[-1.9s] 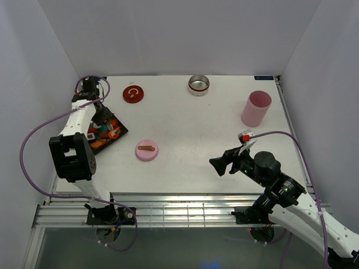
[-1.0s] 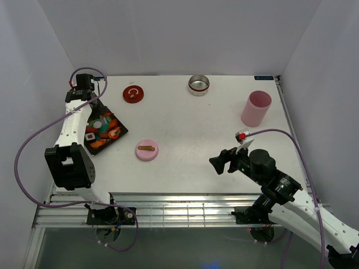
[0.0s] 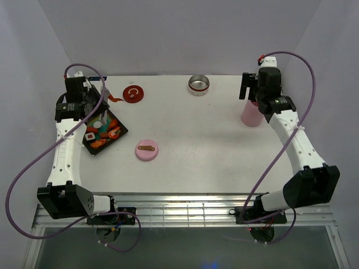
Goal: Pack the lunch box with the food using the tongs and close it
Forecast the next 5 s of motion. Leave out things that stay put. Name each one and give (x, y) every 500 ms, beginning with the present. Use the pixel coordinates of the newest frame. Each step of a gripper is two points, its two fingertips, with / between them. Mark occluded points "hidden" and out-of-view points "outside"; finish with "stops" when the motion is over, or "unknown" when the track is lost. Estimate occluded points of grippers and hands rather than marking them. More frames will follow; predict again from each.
pink cylindrical container: (256, 109) (256, 109) (256, 109) (257, 112) (229, 116) (216, 122) (213, 124) stops
metal tongs: (104, 105) (106, 103) (107, 103) (108, 103) (109, 103) (112, 104) (126, 104) (160, 105) (187, 112) (196, 117) (196, 118)
orange toy shrimp: (115, 99) (117, 95) (118, 94) (120, 94) (123, 94) (127, 94) (142, 95) (180, 98) (208, 107) (215, 114) (214, 117)
robot's left gripper: (104, 108)/(108, 105) (106, 106)/(110, 104) (106, 105)/(111, 103) (107, 106)/(112, 104) (109, 107)/(114, 105) (112, 107)/(116, 105) (119, 107)/(123, 105) (162, 109)/(167, 108) (193, 117)/(197, 117) (195, 119)/(200, 120) (195, 121)/(199, 121)
robot's right gripper: (244, 91)/(264, 92) (245, 106)/(257, 104) (249, 105)/(254, 104) (248, 106)/(249, 106) (219, 114)/(219, 114) (203, 122)/(205, 121) (198, 113)/(206, 109) (227, 104)/(237, 103) (235, 109)/(245, 108) (236, 112)/(247, 111) (236, 112)/(248, 111)

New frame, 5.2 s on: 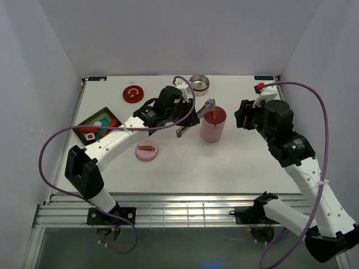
metal tongs: (196, 118) (177, 100) (158, 83) (123, 103) (90, 123) (94, 124) (98, 124) (99, 125) (103, 128) stops
robot's left gripper: (194, 121)/(200, 121) (195, 119)/(202, 120) (154, 86)/(162, 84) (93, 121)/(102, 115) (86, 133)/(95, 126) (91, 132)/(100, 124) (96, 132)/(106, 126) (99, 132)/(108, 126) (103, 134)/(111, 129) stops
robot's right gripper: (236, 112)/(249, 111) (236, 113)/(249, 112) (222, 131)/(232, 127) (215, 144)/(224, 138) (214, 149)/(222, 141) stops

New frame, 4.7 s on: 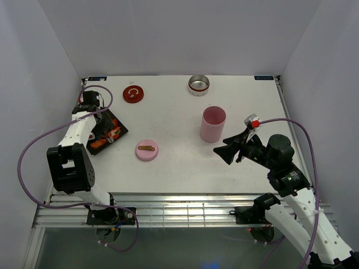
metal tongs: (104, 129) (105, 130) (104, 128) (102, 124) (101, 123) (103, 126) (103, 128) (103, 130) (101, 128) (98, 121) (97, 121)
robot's left gripper: (103, 134)/(111, 129) (104, 135)/(111, 131) (105, 131)/(110, 128) (101, 126)/(108, 122) (102, 131)/(110, 126) (103, 131)/(111, 127) (104, 132)/(111, 128) (102, 133)/(108, 129) (101, 132)/(107, 128) (98, 129)/(105, 125) (95, 130)/(104, 125)

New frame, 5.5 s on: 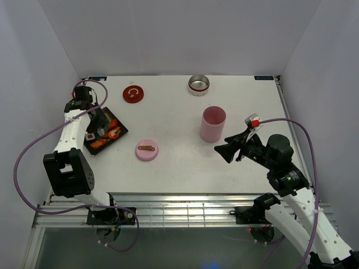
metal tongs: (97, 120) (98, 122) (100, 122) (101, 124) (101, 124) (101, 124) (104, 119) (111, 113) (149, 103) (186, 112) (204, 124)
round white sushi piece: hidden hidden hidden hidden hidden hidden hidden (113, 103) (156, 90) (198, 97) (215, 108)
robot's left gripper: (97, 130)/(106, 125) (98, 131)/(107, 126) (100, 129)/(109, 124) (102, 131)/(109, 126) (102, 130)/(109, 126) (103, 130)/(108, 126) (99, 124)/(104, 120) (110, 115)/(117, 112) (150, 101)/(157, 100) (186, 113)/(193, 114) (201, 125)/(208, 127)
robot's right gripper: (215, 146)/(224, 139) (215, 146)/(225, 139) (215, 146)/(225, 139) (215, 146)/(225, 139) (215, 146)/(225, 139) (215, 146)/(225, 139) (215, 146)/(224, 138) (215, 145)/(226, 138) (220, 143)/(232, 136) (224, 144)/(235, 138) (227, 146)/(239, 140)

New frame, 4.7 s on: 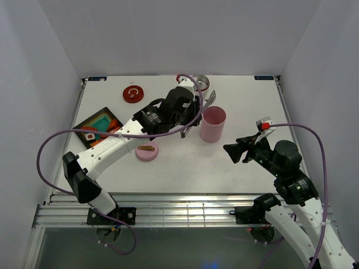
metal tongs: (199, 114) (205, 128) (205, 133) (207, 132) (200, 117) (157, 103) (96, 123) (88, 124) (88, 126) (90, 128) (92, 128)
round white sushi piece: (211, 99) (215, 110) (214, 113) hidden hidden (210, 124) stops
robot's left gripper: (193, 115)/(200, 116) (200, 130)/(206, 131) (201, 135)/(208, 138) (201, 134)/(211, 137) (201, 124)/(212, 127) (142, 99)/(153, 97) (93, 131)/(101, 125) (85, 132)/(91, 125) (87, 133)/(93, 125) (88, 138)/(94, 131) (91, 138)/(97, 131)
robot's right gripper: (224, 145)/(236, 139) (228, 146)/(240, 140) (227, 145)/(240, 140) (227, 145)/(240, 139) (227, 145)/(239, 140) (219, 150)/(230, 144) (214, 158)/(223, 149) (212, 163)/(220, 152) stops

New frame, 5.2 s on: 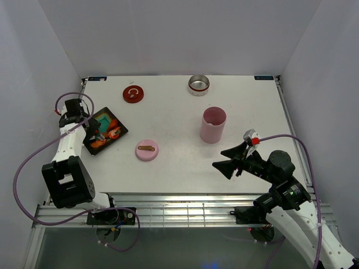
metal tongs: (93, 127) (96, 128) (98, 129) (99, 129) (100, 129) (99, 127) (99, 126) (95, 120) (119, 112) (163, 113) (191, 115)
red toy sausage: (89, 129) hidden hidden hidden hidden hidden hidden hidden (134, 98) (180, 97) (214, 96)
robot's left gripper: (93, 134)/(98, 127) (97, 132)/(103, 125) (100, 133)/(105, 128) (100, 134)/(105, 128) (101, 135)/(107, 130) (102, 135)/(107, 130) (102, 132)/(107, 128) (97, 127)/(102, 123) (110, 118)/(115, 116) (162, 109)/(167, 109) (193, 122)/(197, 124)
robot's right gripper: (212, 163)/(220, 152) (212, 163)/(220, 152) (212, 162)/(220, 152) (212, 162)/(220, 152) (212, 163)/(220, 152) (212, 162)/(220, 152) (213, 160)/(221, 150) (213, 155)/(222, 147) (214, 150)/(225, 143) (224, 145)/(236, 139) (230, 144)/(243, 140)

